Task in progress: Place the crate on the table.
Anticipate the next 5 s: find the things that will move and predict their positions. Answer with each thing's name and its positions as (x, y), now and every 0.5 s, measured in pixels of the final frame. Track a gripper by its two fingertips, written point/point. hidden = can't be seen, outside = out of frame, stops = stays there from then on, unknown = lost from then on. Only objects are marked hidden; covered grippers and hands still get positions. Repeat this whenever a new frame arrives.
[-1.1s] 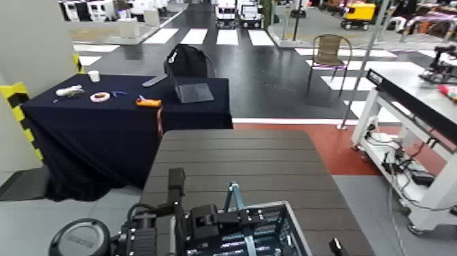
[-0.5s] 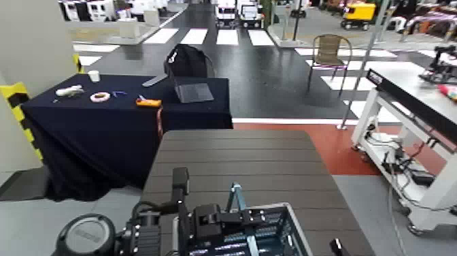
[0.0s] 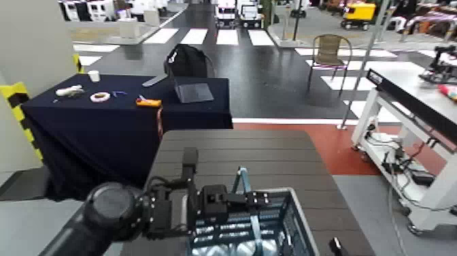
blue plastic crate with handle: (248, 233) (248, 208) (248, 198) (248, 193) (248, 198) (248, 206) (246, 200) (243, 206) stops
robot's left gripper: (269, 199)/(269, 198) (271, 176)/(271, 175) (269, 165)/(269, 164) (268, 161)/(269, 160) (266, 159)/(268, 158) (262, 158)/(267, 156) (251, 160)/(263, 155) (254, 174)/(269, 171) (237, 166)/(254, 167) (204, 152)/(225, 153) (178, 163)/(206, 165)

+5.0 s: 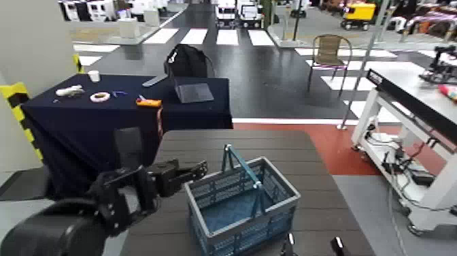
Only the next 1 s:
robot's left gripper: (178, 163)/(206, 165) (148, 181)/(184, 185) (128, 209)/(169, 211)

